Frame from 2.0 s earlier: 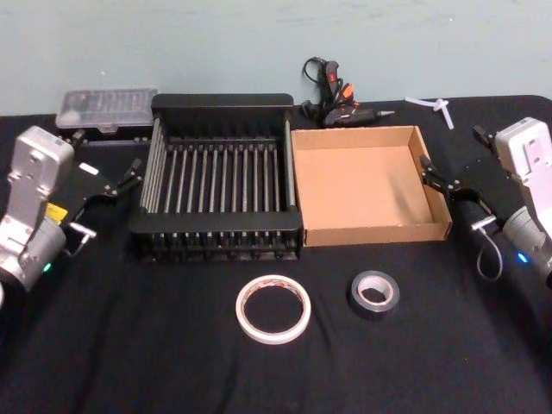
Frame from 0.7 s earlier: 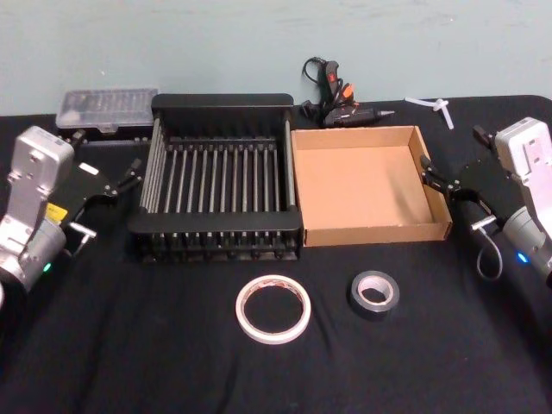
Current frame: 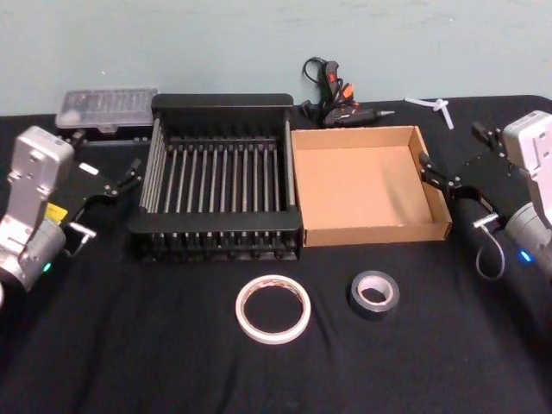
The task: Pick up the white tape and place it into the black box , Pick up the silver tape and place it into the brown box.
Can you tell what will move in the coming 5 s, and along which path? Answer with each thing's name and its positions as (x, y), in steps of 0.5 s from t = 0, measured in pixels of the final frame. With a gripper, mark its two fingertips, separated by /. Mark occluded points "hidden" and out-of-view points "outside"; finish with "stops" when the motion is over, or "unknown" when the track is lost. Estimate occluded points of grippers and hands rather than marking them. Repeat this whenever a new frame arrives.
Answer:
robot's right gripper: (427, 154)/(477, 129) (412, 173)/(460, 149) (391, 203)/(437, 179) (381, 242)/(428, 217) (381, 274)/(427, 250) (382, 281)/(427, 257) (380, 284)/(424, 260) (376, 284)/(419, 260) (375, 286)/(418, 262) (376, 285)/(416, 263) (385, 279)/(407, 268)

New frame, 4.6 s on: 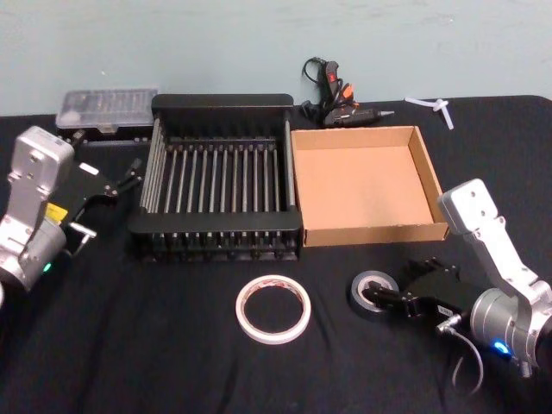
silver tape roll: (374, 295) (377, 294) (379, 292) (381, 273) (383, 242) (388, 191) (384, 171) (377, 160) (374, 158) (373, 164) (374, 176)
robot's right gripper: (377, 284)/(415, 263) (387, 279)/(405, 269) (394, 276)/(402, 272) (393, 268)/(400, 264) (397, 227)/(405, 223) (407, 172)/(415, 168) (402, 137)/(410, 133) (388, 137)/(395, 133) (384, 151)/(391, 147) (382, 151)/(393, 146) (371, 156)/(401, 140)

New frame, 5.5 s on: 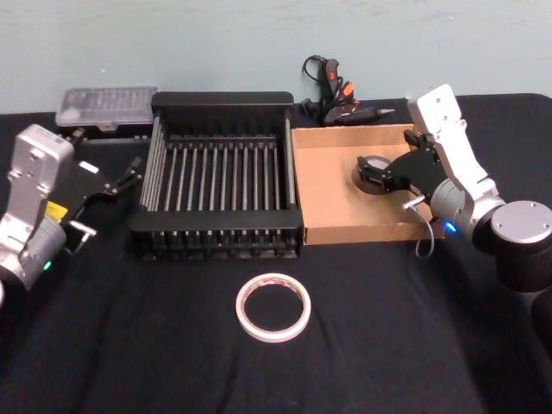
robot's right gripper: (365, 160)/(409, 137) (367, 160)/(411, 138) (365, 185)/(410, 161) (359, 228)/(403, 204) (333, 261)/(375, 233) (303, 271)/(343, 241) (288, 280)/(326, 248) (279, 294)/(316, 261) (278, 296)/(315, 262) (276, 297)/(312, 263) (275, 299)/(311, 265)

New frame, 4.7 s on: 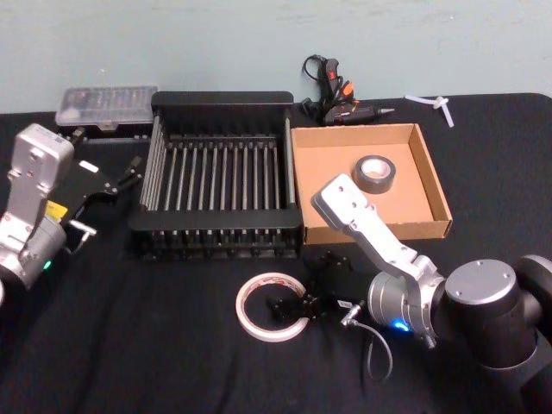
white tape roll: (273, 310) (273, 310) (273, 310) (273, 310) (273, 310) (274, 311) (275, 312) (276, 285) (279, 255) (287, 203) (285, 160)
robot's right gripper: (276, 298)/(312, 263) (275, 300)/(311, 266) (276, 301)/(312, 267) (278, 299)/(309, 269) (286, 290)/(301, 276) (294, 286)/(298, 281) (293, 283)/(297, 279) (293, 263)/(297, 259) (300, 226)/(304, 221) (310, 173)/(315, 169) (311, 131)/(316, 126)

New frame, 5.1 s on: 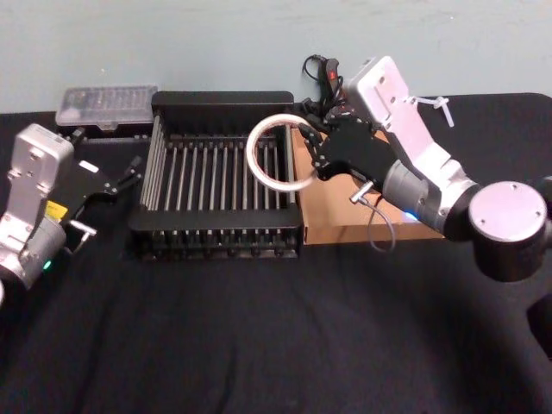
white tape roll: (284, 153) (262, 134) (244, 144) (235, 156) (239, 160) (246, 171) stops
robot's right gripper: (308, 124)/(313, 120) (284, 108)/(289, 103) (261, 117)/(266, 112) (252, 128)/(256, 123) (249, 129)/(259, 119) (240, 137)/(266, 109) (236, 143)/(272, 104) (253, 124)/(293, 85) (316, 119)/(363, 84) (361, 145)/(411, 117) (369, 167)/(418, 142)

